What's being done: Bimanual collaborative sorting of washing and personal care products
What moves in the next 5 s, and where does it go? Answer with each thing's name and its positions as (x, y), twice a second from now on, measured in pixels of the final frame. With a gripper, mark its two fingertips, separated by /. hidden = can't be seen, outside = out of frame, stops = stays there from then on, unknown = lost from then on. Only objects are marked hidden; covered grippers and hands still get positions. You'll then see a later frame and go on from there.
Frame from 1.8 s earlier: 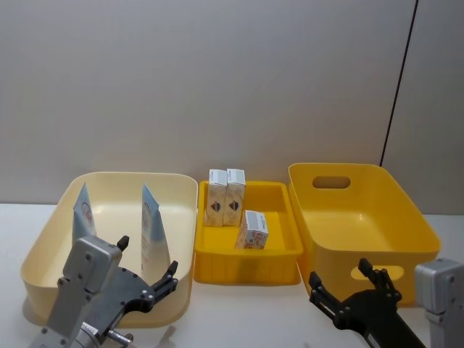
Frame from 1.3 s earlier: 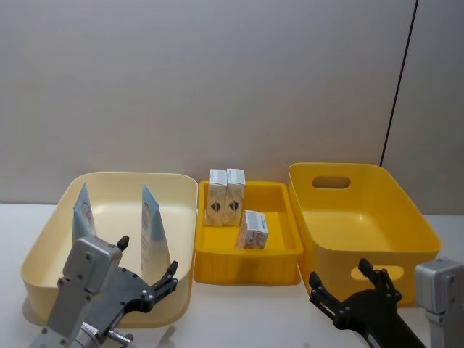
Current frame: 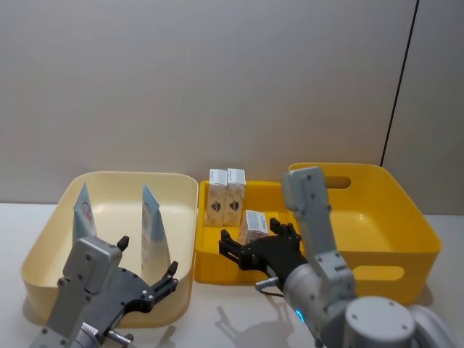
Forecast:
small white and beige carton: (251, 235) (251, 235) (251, 235) (251, 235) (251, 235) (251, 235) (250, 235) (249, 236) (246, 228) (245, 199) (267, 185)
right gripper: (224, 232)/(273, 220) (220, 221)/(268, 214) (220, 218)/(267, 215) (223, 220)/(269, 219) (226, 223)/(271, 224) (227, 229)/(272, 230) (232, 231)/(267, 232) (237, 232)/(261, 233) (236, 224)/(259, 224) (234, 196)/(259, 196) (255, 182)/(281, 182)

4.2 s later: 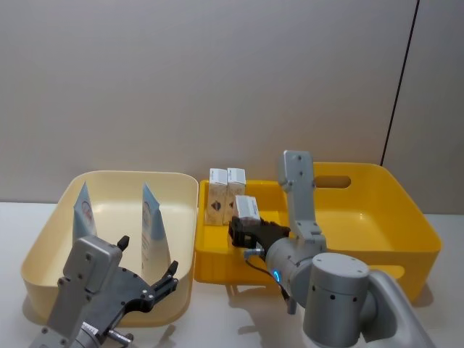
small white and beige carton: (244, 223) (245, 183) (281, 186) (318, 190) (340, 213) (342, 254) stops
left gripper: (126, 238)/(175, 263) (126, 238)/(175, 263) (126, 238)/(175, 263) (126, 238)/(175, 263) (126, 238)/(175, 263) (126, 238)/(175, 263) (127, 236)/(175, 261) (129, 228)/(178, 253) (131, 220)/(181, 245) (134, 211)/(182, 236) (134, 203)/(182, 228)
right gripper: (235, 218)/(258, 219) (233, 181)/(259, 181) (270, 183)/(295, 182) (306, 184)/(331, 183) (327, 189)/(359, 187) (324, 195)/(370, 192) (324, 186)/(372, 183) (325, 169)/(376, 164) (327, 151)/(380, 145) (327, 144)/(382, 137) (328, 141)/(383, 134)

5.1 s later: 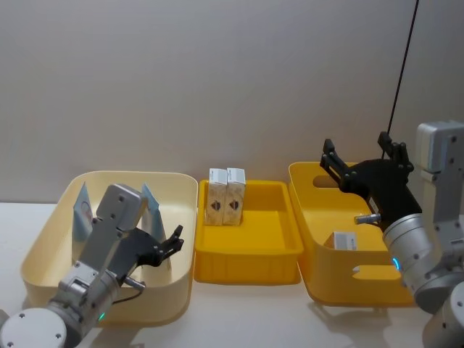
blue and white tube: (154, 239) (154, 239) (154, 239) (153, 238) (152, 236) (151, 237) (151, 237) (145, 215) (141, 164) (141, 111) (148, 113)
left gripper: (133, 202)/(181, 227) (128, 203)/(174, 228) (130, 203)/(176, 228) (136, 205)/(172, 224) (150, 213)/(163, 220) (152, 214)/(162, 219) (152, 214)/(162, 219) (148, 192)/(158, 197) (145, 142)/(155, 146) (145, 88)/(155, 93) (153, 89)/(163, 95)
right gripper: (328, 141)/(384, 133) (328, 141)/(384, 133) (328, 141)/(384, 133) (328, 141)/(384, 133) (328, 141)/(384, 133) (328, 141)/(384, 133) (328, 141)/(384, 133) (328, 141)/(384, 133) (316, 146)/(371, 135) (293, 158)/(345, 139) (256, 187)/(301, 157)

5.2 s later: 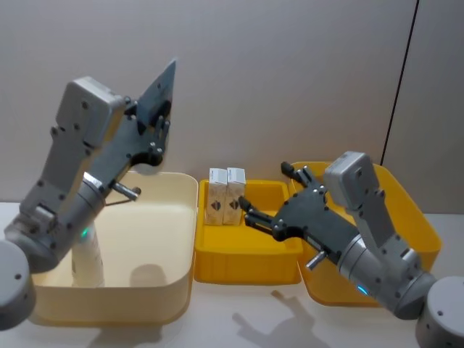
blue and white tube: (153, 122) (173, 146) (181, 151) (186, 156) (190, 160) (191, 163) (192, 165) stops
left gripper: (158, 98)/(168, 103) (178, 122)/(188, 128) (186, 128)/(196, 134) (192, 133)/(202, 139) (196, 137)/(206, 142) (197, 139)/(207, 145) (199, 142)/(208, 147) (199, 144)/(209, 149) (199, 144)/(209, 149) (199, 144)/(209, 149) (195, 141)/(211, 150)
right gripper: (241, 199)/(284, 165) (236, 199)/(278, 166) (221, 208)/(261, 176) (203, 218)/(241, 186) (190, 218)/(228, 186) (182, 215)/(219, 183) (174, 212)/(210, 180) (169, 208)/(204, 178) (171, 204)/(200, 177) (172, 200)/(196, 177) (173, 199)/(196, 177)

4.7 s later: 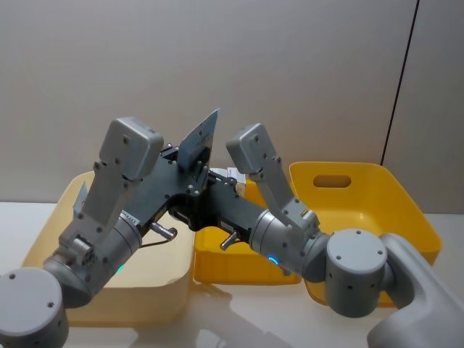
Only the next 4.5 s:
blue and white tube: (192, 167) (192, 167) (195, 165) (225, 149) (279, 128) (322, 126) (340, 147) (349, 170) (329, 187) (326, 187)
left gripper: (199, 144)/(209, 149) (191, 139)/(212, 151) (183, 134)/(217, 154) (176, 130)/(224, 159) (174, 129)/(226, 160) stops
right gripper: (173, 199)/(196, 177) (173, 199)/(196, 177) (175, 196)/(199, 175) (202, 175)/(229, 157) (252, 147)/(283, 135) (294, 140)/(326, 131) (317, 153)/(348, 145) (334, 164)/(366, 158) (333, 170)/(367, 162) (335, 172)/(370, 164)

